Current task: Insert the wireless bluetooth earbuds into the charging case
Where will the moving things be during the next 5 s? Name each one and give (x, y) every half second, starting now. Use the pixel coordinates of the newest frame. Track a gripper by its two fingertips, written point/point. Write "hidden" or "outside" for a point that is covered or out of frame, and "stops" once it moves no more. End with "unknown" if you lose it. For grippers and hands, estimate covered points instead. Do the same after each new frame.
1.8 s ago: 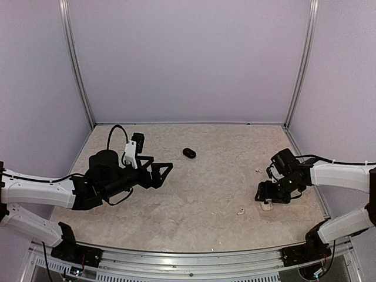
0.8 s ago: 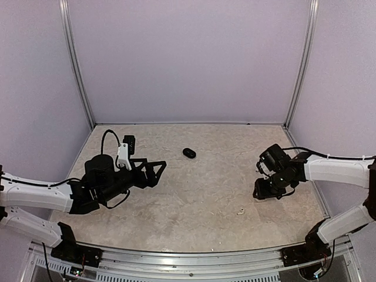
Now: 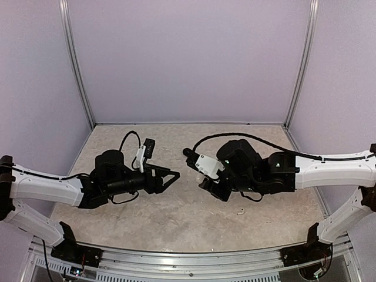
white charging case: (201, 180) hidden hidden (180, 193) (179, 194) (179, 196) (179, 196) (179, 195) (178, 194) (178, 193) (177, 191)
robot's left gripper: (169, 171)/(179, 175) (186, 179)/(193, 183) (193, 182)/(195, 183) (182, 181)/(183, 184) (178, 192)/(178, 198) (179, 194)/(179, 200) (179, 191)/(180, 204) (180, 191)/(181, 204) (182, 193)/(183, 204) (182, 194)/(183, 201) (181, 192)/(182, 199)
robot's right gripper: (201, 185)/(207, 173) (191, 192)/(195, 179) (190, 192)/(196, 174) (197, 196)/(204, 168) (193, 207)/(193, 189) (188, 205)/(187, 195) (188, 202)/(188, 196) (187, 200)/(187, 194) (187, 200)/(186, 194) (186, 200)/(186, 185) (184, 193)/(185, 179)

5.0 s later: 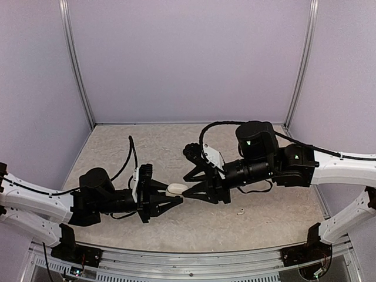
robot's right gripper: (184, 193)/(185, 179) (185, 181)/(188, 167) (188, 175)/(193, 159) (179, 188)/(182, 168) (180, 182)/(183, 165) (182, 184)/(184, 164) (221, 142)/(229, 136) (246, 156)/(256, 155) (251, 167)/(262, 165) (249, 169)/(257, 168) (241, 175)/(248, 174)

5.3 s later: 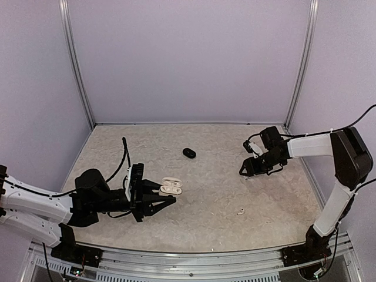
white earbud: (246, 177) (245, 176) (245, 176) (245, 177) (245, 178) (245, 178) (245, 178) hidden hidden hidden (225, 212)
robot's right gripper: (241, 173)/(250, 171) (240, 176)/(249, 174) (241, 175)/(250, 173) (240, 177)/(249, 176) (243, 181)/(251, 180) (244, 171)/(250, 169) (241, 176)/(247, 174) (239, 181)/(243, 179) (222, 204)/(225, 201) (219, 215)/(224, 209) (220, 213)/(224, 209)

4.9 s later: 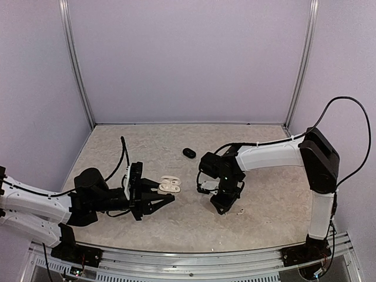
white charging case: (169, 186) (168, 187) (166, 185) (163, 180) (163, 178) stops
white earbud: (225, 213) (225, 212) (223, 199) (216, 165) (198, 160) (180, 165) (173, 169) (169, 172) (168, 174) (168, 173) (186, 200)
robot's left gripper: (173, 189)/(173, 196) (171, 191)/(171, 198) (170, 189)/(170, 195) (166, 183)/(167, 189) stops
robot's right gripper: (220, 214)/(224, 209) (220, 213)/(223, 208) (219, 209)/(221, 206) (208, 165)/(211, 162) (191, 161)/(193, 155) (175, 172)/(176, 166) (169, 175)/(169, 169) (168, 177)/(169, 171) (168, 177)/(169, 171) (167, 177)/(169, 168) (166, 180)/(169, 167)

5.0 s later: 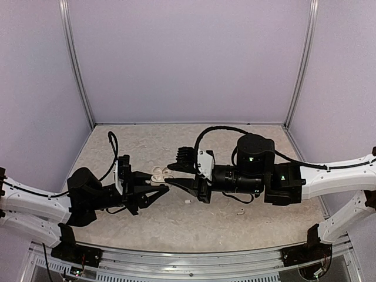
white charging case: (162, 176) (159, 172) (146, 164) (140, 158) (139, 157) stops
white earbud: (187, 202) (174, 237) (169, 237) (169, 237) hidden hidden hidden hidden hidden hidden hidden
robot's left gripper: (167, 180)/(167, 187) (164, 175)/(165, 181) (151, 168)/(153, 173) (143, 162)/(146, 166) (143, 162)/(145, 165) stops
robot's right gripper: (166, 180)/(169, 167) (177, 178)/(183, 155) (196, 213)/(200, 195) (170, 230)/(169, 218) (167, 240)/(165, 230) (169, 241)/(168, 235) (201, 231)/(201, 228) (213, 230)/(216, 223) (213, 230)/(215, 222) stops

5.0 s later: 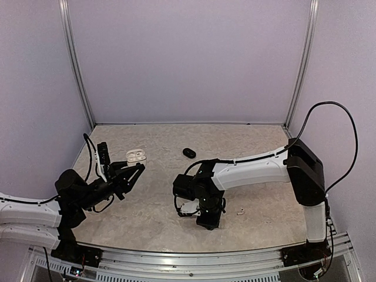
white charging case: (136, 158) (136, 158) (137, 159) (137, 158) (138, 159) (143, 161) (151, 167) (151, 167) (153, 173) stops
white earbud: hidden hidden hidden hidden hidden (180, 140) (166, 155) (159, 166) (158, 167) (160, 169) (162, 168)
robot's left gripper: (140, 162)/(142, 165) (140, 162)/(143, 166) (141, 162)/(143, 166) (141, 162)/(143, 166) (141, 162)/(143, 166) (148, 165)/(150, 170) (157, 170)/(159, 177) (157, 168)/(159, 175) (160, 175)/(161, 183) stops
robot's right gripper: (210, 230)/(212, 222) (211, 230)/(213, 222) (212, 229)/(214, 222) (212, 227)/(213, 223) (188, 169)/(190, 164) (177, 144)/(180, 139) (163, 160)/(164, 154) (157, 171)/(158, 165) (157, 170)/(158, 164) (158, 172)/(159, 167) (162, 170)/(163, 164)

